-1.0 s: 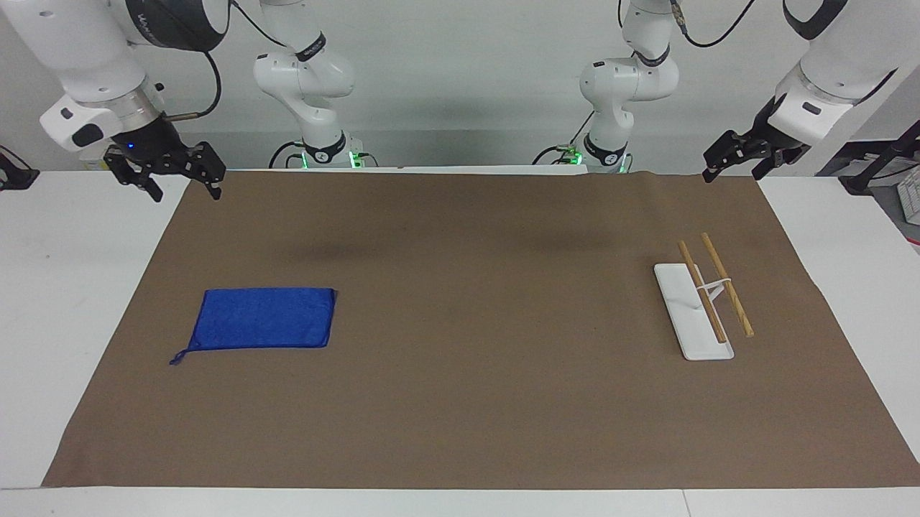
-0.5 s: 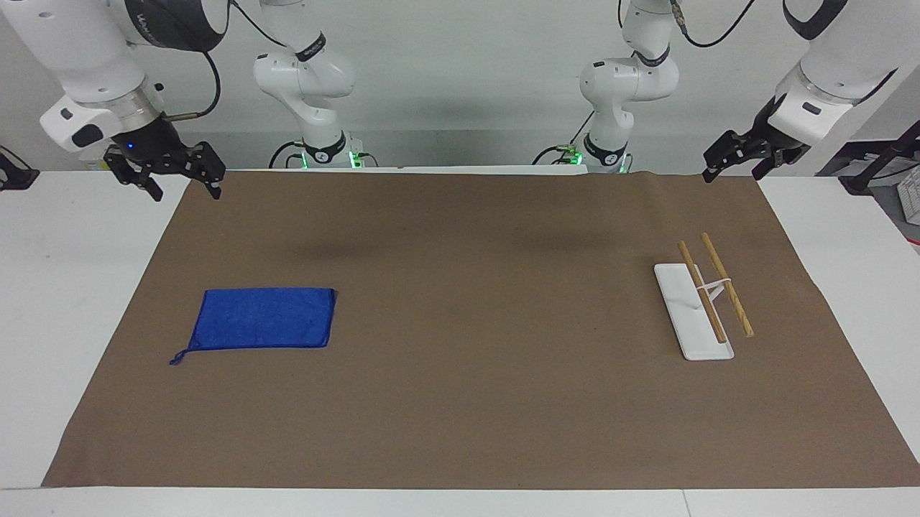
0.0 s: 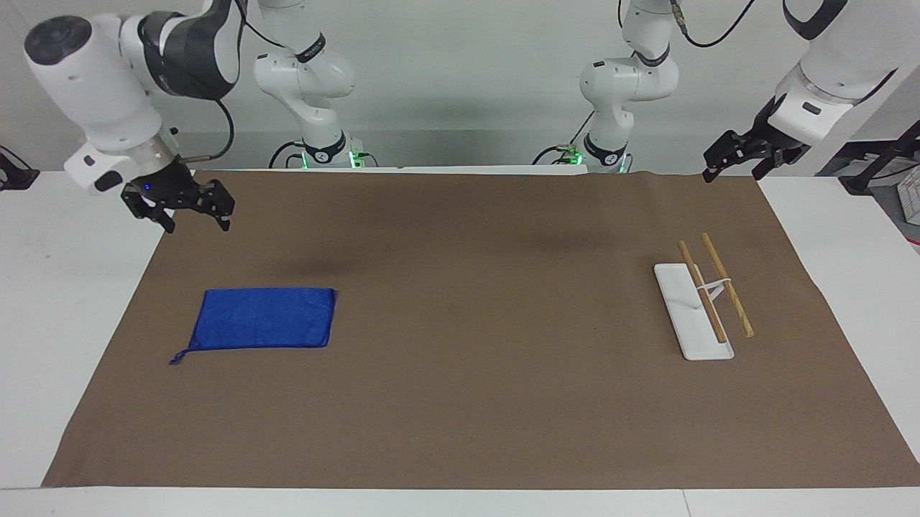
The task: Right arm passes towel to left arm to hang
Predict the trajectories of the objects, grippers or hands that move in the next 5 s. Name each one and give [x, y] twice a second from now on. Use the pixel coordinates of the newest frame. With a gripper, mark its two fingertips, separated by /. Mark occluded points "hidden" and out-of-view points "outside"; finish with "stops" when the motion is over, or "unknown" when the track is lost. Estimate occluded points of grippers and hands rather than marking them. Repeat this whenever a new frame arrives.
blue towel: [263, 319] [263, 319] [263, 319] [264, 319] [270, 316] [303, 306] [417, 277] [520, 256] [545, 234] [560, 228] [567, 229]
robot's left gripper: [710, 178]/[755, 175] [710, 178]/[755, 175] [710, 178]/[755, 175] [710, 178]/[755, 175] [710, 178]/[755, 175] [737, 194]/[766, 175] [730, 237]/[711, 201] [663, 254]/[634, 221] [623, 253]/[597, 221] [603, 252]/[578, 220] [595, 254]/[583, 240]
robot's right gripper: [173, 227]/[225, 225] [204, 296]/[249, 291] [218, 327]/[259, 320] [226, 328]/[258, 322] [244, 321]/[246, 321] [291, 294]/[294, 294] [409, 263]/[411, 264] [513, 239]/[514, 240] [540, 226]/[541, 227] [555, 216]/[556, 218] [560, 215]/[560, 216]

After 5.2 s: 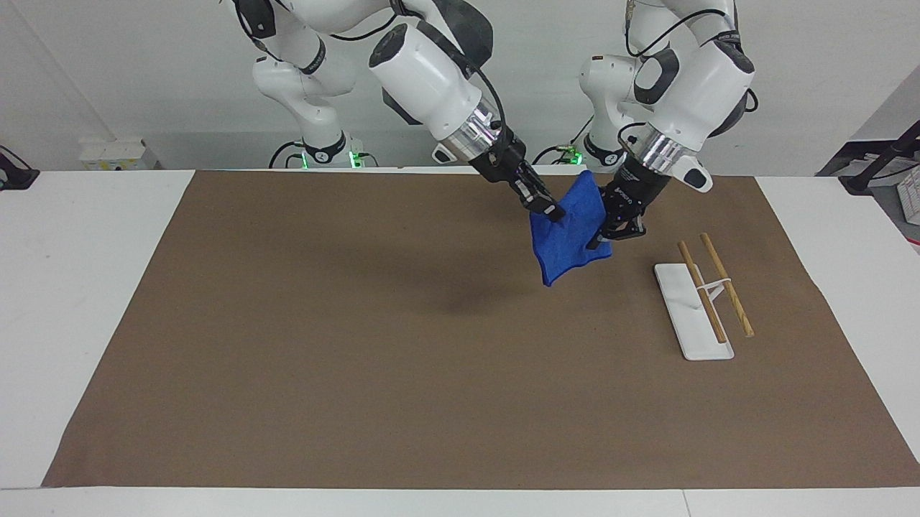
blue towel: [569, 230] [567, 237] [591, 259] [651, 283] [692, 287] [728, 290] [738, 296] [730, 297] [715, 303] stops
robot's left gripper: [591, 249]/[589, 247] [592, 249]/[591, 248] [603, 253]/[603, 252] [679, 271]/[678, 270] [713, 282]/[712, 281] [770, 284]/[769, 284] [793, 286]/[793, 286] [768, 279]/[768, 278] [778, 276]/[776, 266] [801, 250]/[814, 226] [742, 199]/[783, 189]
robot's right gripper: [560, 215]/[561, 216] [560, 215]/[561, 216] [550, 207]/[561, 225] [471, 253]/[507, 256] [304, 285]/[348, 281] [215, 235]/[262, 237] [195, 230]/[244, 230] stops

